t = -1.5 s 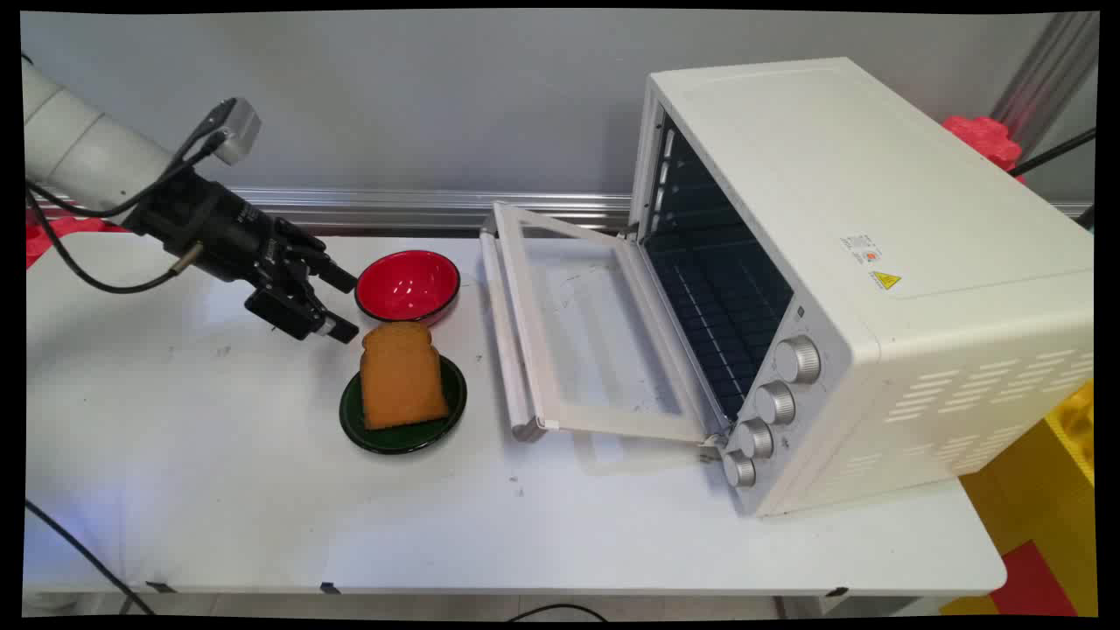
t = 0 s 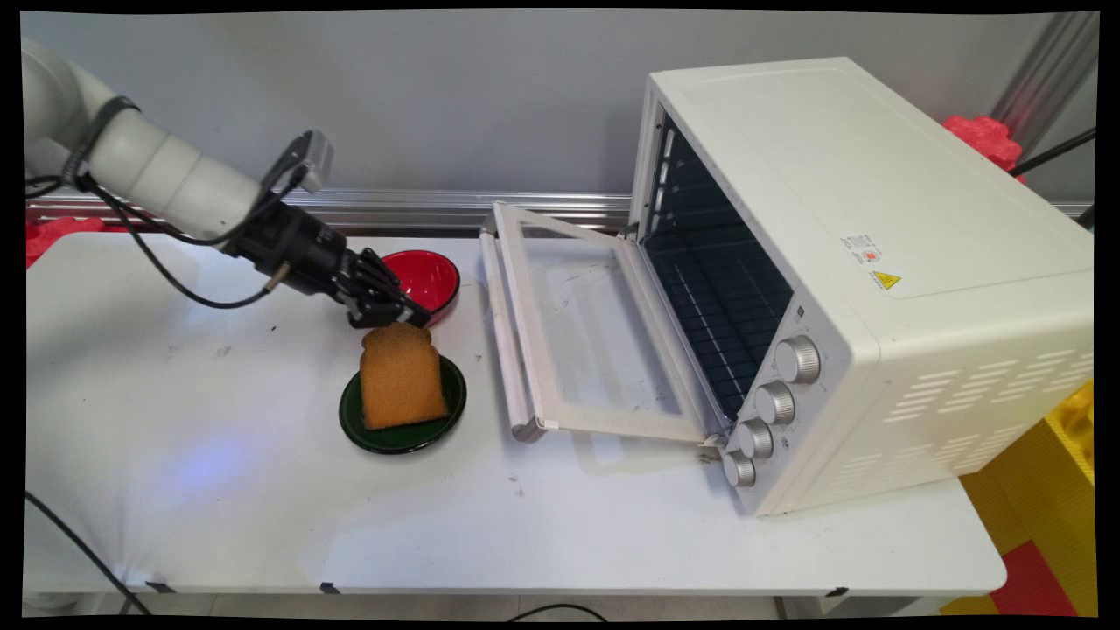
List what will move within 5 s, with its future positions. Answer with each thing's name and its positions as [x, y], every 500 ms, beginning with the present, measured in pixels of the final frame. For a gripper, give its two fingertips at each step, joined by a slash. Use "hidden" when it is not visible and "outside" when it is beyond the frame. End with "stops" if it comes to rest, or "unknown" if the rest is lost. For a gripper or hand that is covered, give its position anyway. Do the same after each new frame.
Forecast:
white-framed glass oven door: [588, 324] [588, 324] [588, 324] [588, 324] [588, 324] [588, 322] [591, 316] [600, 307] [608, 299] [617, 292] [627, 286]
black robot gripper: [420, 322]/[427, 315] [445, 342]/[450, 335] [466, 356]/[471, 349] [483, 363]/[488, 356] [500, 364]/[504, 357] [509, 355]/[513, 348] [523, 344]/[527, 337] [538, 327]/[542, 320] [551, 307]/[555, 299] [565, 292]/[568, 283] [579, 278]/[581, 269]

